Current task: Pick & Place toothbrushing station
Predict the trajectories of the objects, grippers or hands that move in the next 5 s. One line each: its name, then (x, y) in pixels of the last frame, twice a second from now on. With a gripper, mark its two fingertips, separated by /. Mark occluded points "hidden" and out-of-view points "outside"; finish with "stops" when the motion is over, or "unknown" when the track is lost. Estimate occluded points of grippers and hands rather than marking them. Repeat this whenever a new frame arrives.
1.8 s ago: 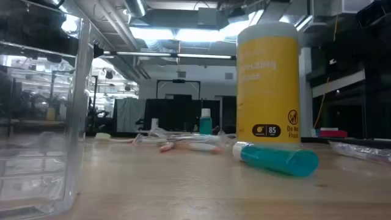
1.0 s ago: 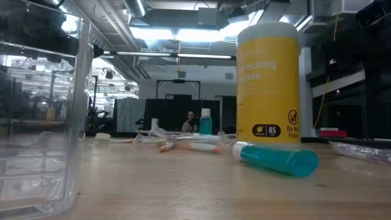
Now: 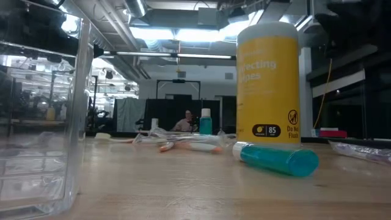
left gripper: (103, 51)/(101, 54) (93, 43)/(90, 39) (84, 35)/(79, 24) (74, 26)/(67, 9) (62, 6)/(56, 3) outside outside outside (181, 42)/(178, 41) (193, 80)/(190, 80) (199, 97)/(197, 96)

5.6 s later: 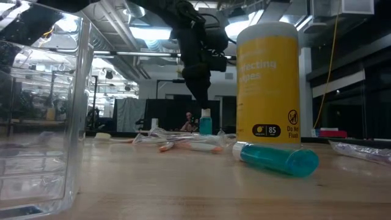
teal mouthwash bottle with white cap: (206, 123) (206, 123) (206, 123) (207, 123) (204, 123) (189, 99) (168, 60) hidden (64, 2) (46, 27) (27, 52)
left gripper: (205, 109)/(203, 109) (206, 111)/(204, 110) (207, 111)/(205, 110) (209, 112)/(208, 111) (206, 112)/(204, 111) (191, 84)/(189, 83) (170, 40)/(164, 41) outside outside outside outside

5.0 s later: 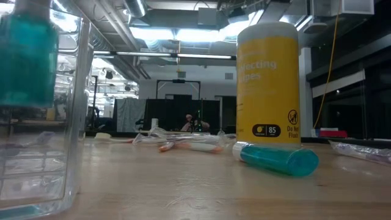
teal mouthwash bottle with white cap: (27, 52) (29, 80) (30, 103) (33, 107) (36, 107) (21, 106) (17, 106) (17, 106) (17, 106) (23, 109) (27, 111)
left gripper: outside outside (35, 44)/(53, 44) (43, 50)/(53, 50) (44, 51)/(54, 51) (42, 49)/(57, 58) (35, 27)/(50, 42) (11, 37)/(21, 42) (1, 44)/(10, 45) (3, 49)/(13, 52) (3, 52)/(13, 56)

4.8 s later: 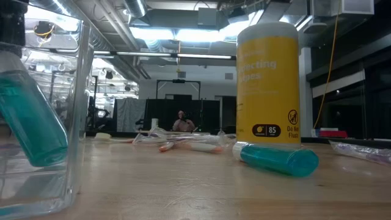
teal mouthwash bottle with white cap: (27, 111) (27, 111) (30, 110) (41, 106) (52, 102) (45, 107) (35, 111) (30, 111) (25, 111) stops
left gripper: (5, 53)/(17, 57) (0, 50)/(8, 54) (5, 50)/(15, 53) (23, 44)/(38, 46) (45, 39)/(63, 41) (50, 37)/(69, 46) (47, 35)/(64, 47) (43, 32)/(57, 42) (39, 30)/(49, 38) (32, 49)/(39, 54) (27, 65)/(33, 68)

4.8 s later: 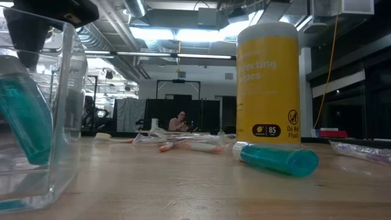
teal mouthwash bottle with white cap: (24, 111) (24, 111) (9, 111) (10, 110) (10, 110) (10, 110) (19, 108) (34, 104) (50, 100) (48, 103) (47, 105)
clear plastic organizer: (40, 111) (40, 111) (34, 109) (33, 110) (32, 110) (32, 110) (35, 109) (41, 108) (46, 108) stops
left gripper: (26, 64)/(32, 68) (27, 66)/(34, 69) (18, 75)/(27, 79) (7, 53)/(30, 57) (2, 43)/(17, 47) (0, 45)/(13, 54) (9, 47)/(26, 56) (24, 43)/(44, 48) (39, 39)/(62, 40) (46, 38)/(65, 40) (55, 33)/(72, 37)

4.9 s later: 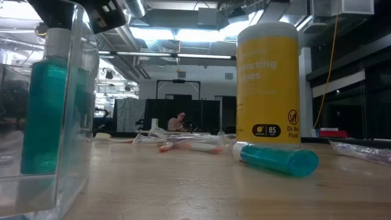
yellow disinfecting wipes canister: (268, 88) (268, 88) (268, 88) (268, 88) (265, 89) (252, 91) stops
left gripper: (51, 37)/(68, 40) (74, 20)/(88, 25) outside outside outside outside outside outside outside (249, 102)/(269, 87) (242, 120)/(266, 108)
right gripper: outside outside outside outside (348, 113)/(370, 119) (348, 123)/(373, 130) (359, 103)/(377, 107) (382, 79)/(390, 82) outside outside outside

